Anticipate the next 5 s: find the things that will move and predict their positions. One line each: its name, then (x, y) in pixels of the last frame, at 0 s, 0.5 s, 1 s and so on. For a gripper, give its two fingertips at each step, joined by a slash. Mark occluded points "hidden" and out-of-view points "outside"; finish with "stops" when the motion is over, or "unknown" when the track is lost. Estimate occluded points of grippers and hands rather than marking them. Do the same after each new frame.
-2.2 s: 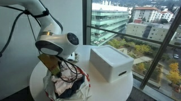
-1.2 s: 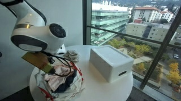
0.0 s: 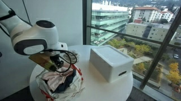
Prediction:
gripper: (59, 68)/(52, 64) (70, 68)/(63, 61) (76, 73)/(71, 65) (69, 95)/(65, 84) outside/(66, 93) (79, 100)/(74, 91) (80, 96)/(75, 85) (77, 93)/(72, 83) (78, 93)/(71, 83) (75, 93)/(67, 84) (74, 91)/(66, 82)

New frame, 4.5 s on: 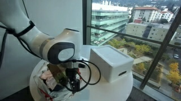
white and red plastic bag: (58, 82) (58, 82) (58, 82) (58, 82) (59, 82) (59, 82) (59, 82) (59, 82) (60, 81) (60, 77) (61, 72)
gripper: (74, 93)/(67, 84) (74, 91)/(67, 82) (75, 91)/(68, 83) (77, 91)/(69, 82) (78, 92)/(71, 83) (76, 93)/(68, 84) (74, 93)/(69, 88) (73, 90)/(73, 90) (76, 88)/(76, 88) (76, 71)/(76, 71) (75, 51)/(75, 51)

